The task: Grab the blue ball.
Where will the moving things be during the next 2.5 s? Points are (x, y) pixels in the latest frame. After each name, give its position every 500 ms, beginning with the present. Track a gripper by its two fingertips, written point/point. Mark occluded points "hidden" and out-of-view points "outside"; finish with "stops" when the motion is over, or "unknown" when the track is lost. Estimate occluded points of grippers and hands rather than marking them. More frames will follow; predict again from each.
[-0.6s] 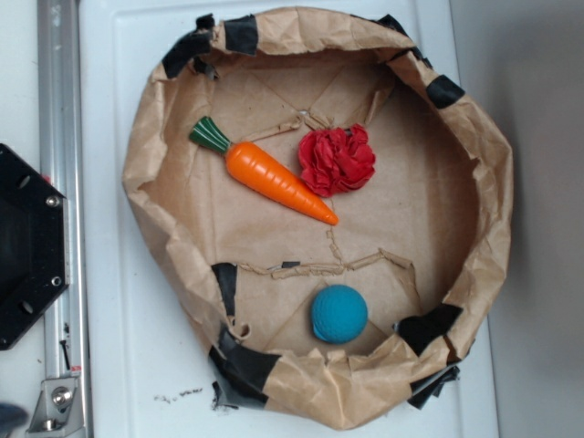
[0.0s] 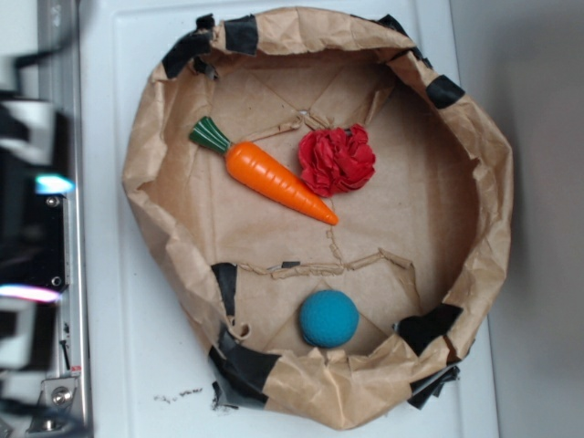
blue ball: (328, 318) (331, 318) (332, 318) (316, 334) (328, 332) (338, 285)
black robot gripper: (73, 184)/(60, 296) (267, 156)/(322, 182) (315, 235)/(379, 260) (285, 285)/(353, 310) (301, 309)/(358, 329) (311, 276)/(365, 291)

